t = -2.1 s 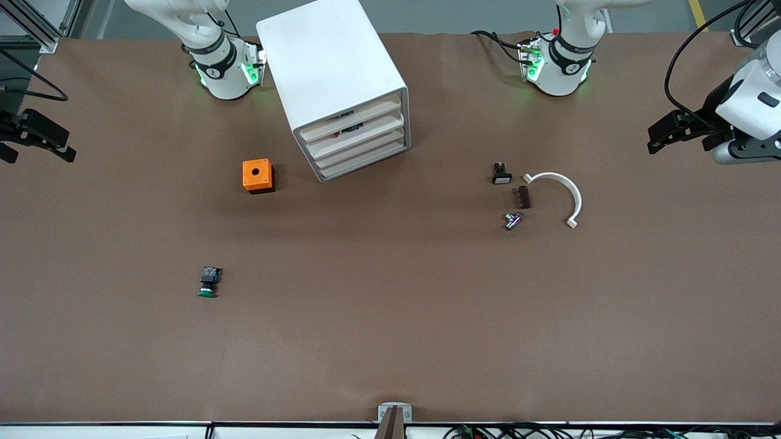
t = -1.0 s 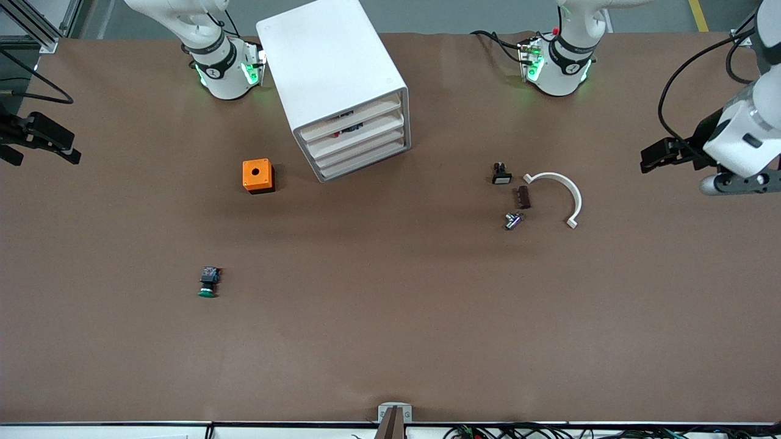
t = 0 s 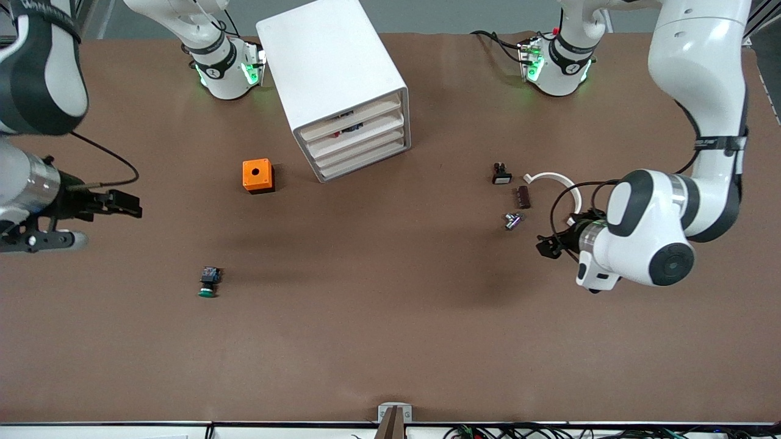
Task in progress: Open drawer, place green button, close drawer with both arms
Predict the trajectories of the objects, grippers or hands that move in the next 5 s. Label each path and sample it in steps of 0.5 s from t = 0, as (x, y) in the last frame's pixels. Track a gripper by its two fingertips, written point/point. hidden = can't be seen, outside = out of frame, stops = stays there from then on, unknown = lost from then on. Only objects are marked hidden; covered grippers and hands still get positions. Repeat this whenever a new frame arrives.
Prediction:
green push button: (210, 282) (210, 282) (210, 282) (210, 282) (210, 282) (210, 282) (210, 282) (208, 274) (206, 264) (222, 237) hidden
white drawer: (355, 137) (355, 137) (355, 137) (355, 137) (355, 137) (355, 137) (355, 137) (358, 142) (362, 150) (373, 172) (374, 177)
robot's left gripper: (541, 238)/(570, 217) (493, 230)/(512, 200) (448, 217)/(456, 185) (422, 203)/(423, 173) (389, 179)/(388, 157) (371, 154)/(369, 141) (369, 154)/(367, 143) (365, 145)/(365, 141) (376, 163)/(375, 159) (395, 194)/(395, 190) (414, 227)/(417, 202)
robot's right gripper: (93, 217)/(138, 214) (132, 262)/(171, 259) (164, 282)/(198, 282) (181, 277)/(213, 279) (187, 277)/(219, 279) (192, 275)/(223, 277) (198, 274)/(222, 276) (204, 274)/(218, 275) (201, 258)/(215, 260) (232, 213)/(248, 219) (313, 179)/(325, 190)

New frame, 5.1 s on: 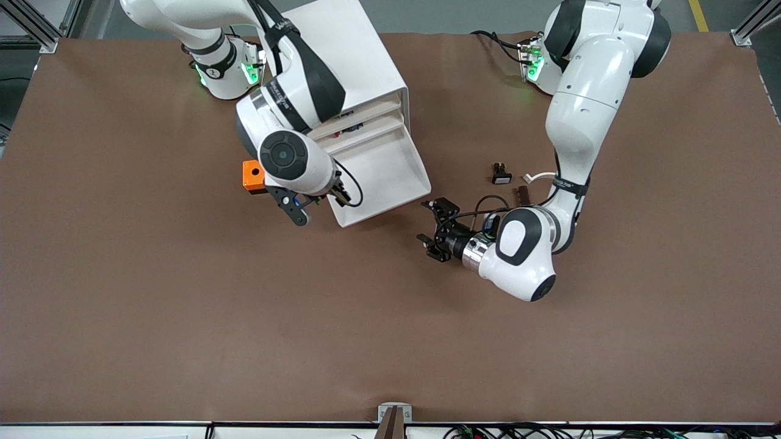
white drawer: (375, 178) (375, 178) (375, 178) (375, 178) (375, 178) (375, 178) (375, 178) (366, 159) (356, 138) stops
robot's left gripper: (418, 234)/(422, 204) (468, 261)/(476, 226) (514, 263)/(542, 237) (499, 260)/(532, 243) (459, 247)/(491, 237) (434, 233)/(467, 228) (405, 215)/(436, 206) (382, 195)/(412, 184) (363, 171)/(391, 159) (357, 161)/(384, 148) (376, 192)/(405, 178)
robot's right gripper: (328, 178)/(338, 190) (378, 174)/(386, 187) (372, 184)/(379, 196) (375, 183)/(382, 195) (373, 179)/(385, 199) (363, 159)/(381, 189) (296, 142)/(322, 174) (162, 136)/(202, 157) (88, 148)/(131, 156) (71, 144)/(116, 147) (36, 145)/(86, 148)

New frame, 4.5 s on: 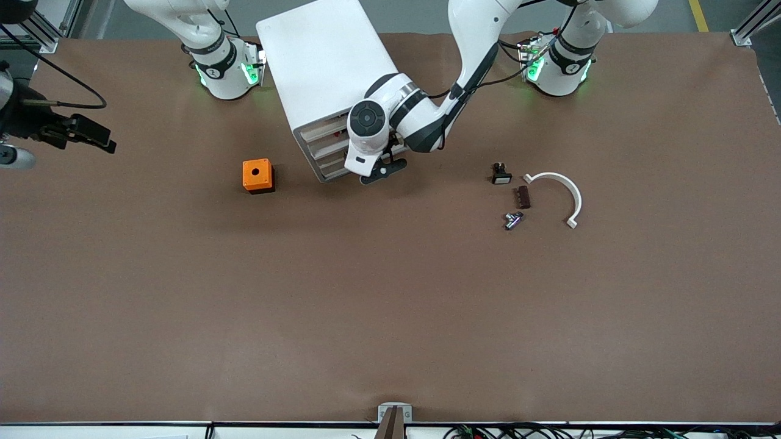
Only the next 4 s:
robot's left gripper: (357, 160)/(384, 148) (381, 197)/(410, 183) (459, 250)/(495, 239) (564, 237)/(607, 229) (638, 187)/(687, 183) (659, 189)/(707, 183) (679, 174)/(730, 168) (651, 136)/(702, 132) (637, 132)/(688, 129)
robot's right gripper: (68, 144)/(113, 148) (36, 146)/(86, 148) (32, 148)/(82, 151) (26, 147)/(76, 151) (25, 148)/(75, 151) (28, 149)/(78, 152) stops

